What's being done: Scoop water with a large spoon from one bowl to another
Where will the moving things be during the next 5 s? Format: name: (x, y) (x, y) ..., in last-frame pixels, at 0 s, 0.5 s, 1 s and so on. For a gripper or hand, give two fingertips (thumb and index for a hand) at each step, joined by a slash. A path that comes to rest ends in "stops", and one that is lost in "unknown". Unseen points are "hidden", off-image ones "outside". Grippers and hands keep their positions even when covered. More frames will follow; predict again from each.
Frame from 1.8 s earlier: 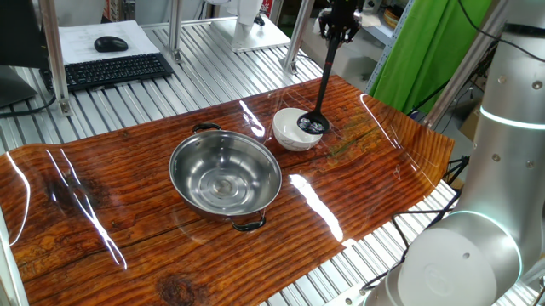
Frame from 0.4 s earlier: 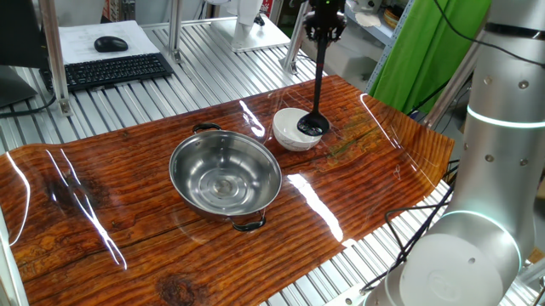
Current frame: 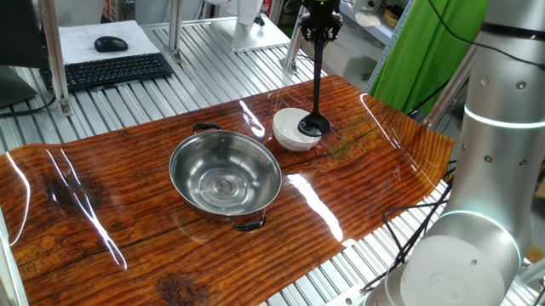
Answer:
gripper: (316, 46)/(322, 45) (315, 46)/(321, 45) (313, 47)/(319, 46) (312, 47)/(318, 46) (310, 48)/(316, 46) (308, 48)/(314, 47) (307, 49)/(313, 47) (305, 45)/(311, 45) (304, 41)/(310, 41) stops

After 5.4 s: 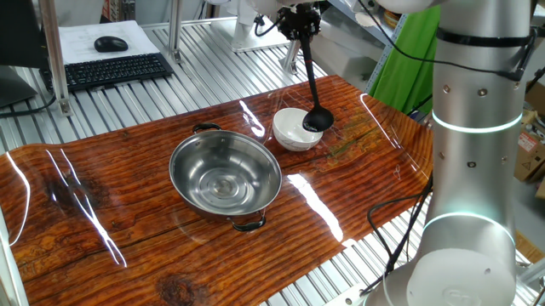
black ladle: (313, 87) (316, 87) (316, 88) (318, 88) (320, 88) (321, 88) (318, 89) (308, 88) (299, 89) (288, 94) (277, 103)
gripper: (303, 40)/(309, 38) (303, 41)/(309, 38) (301, 41)/(307, 38) (301, 41)/(306, 38) (300, 41)/(305, 38) (299, 41)/(304, 38) (299, 42)/(305, 39) (298, 42)/(304, 41) (294, 45)/(300, 44) (290, 48)/(297, 47) (283, 58)/(289, 58)

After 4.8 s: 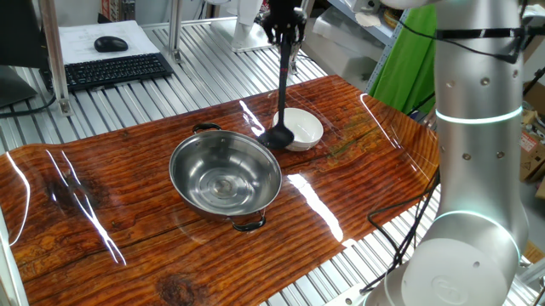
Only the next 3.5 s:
black ladle: (280, 99) (273, 110) (266, 114) (262, 122) (259, 131) (248, 148) (235, 162) (230, 162)
human hand: outside outside outside outside (88, 1)/(94, 5) (93, 2)/(98, 8) (103, 5)/(107, 13) (111, 9)/(117, 19)
gripper: (285, 53)/(292, 53) (279, 65)/(286, 65) (274, 70)/(280, 71) (270, 77)/(277, 78) (269, 87)/(276, 88) (269, 96)/(276, 97) (268, 100)/(281, 102) (269, 98)/(283, 99)

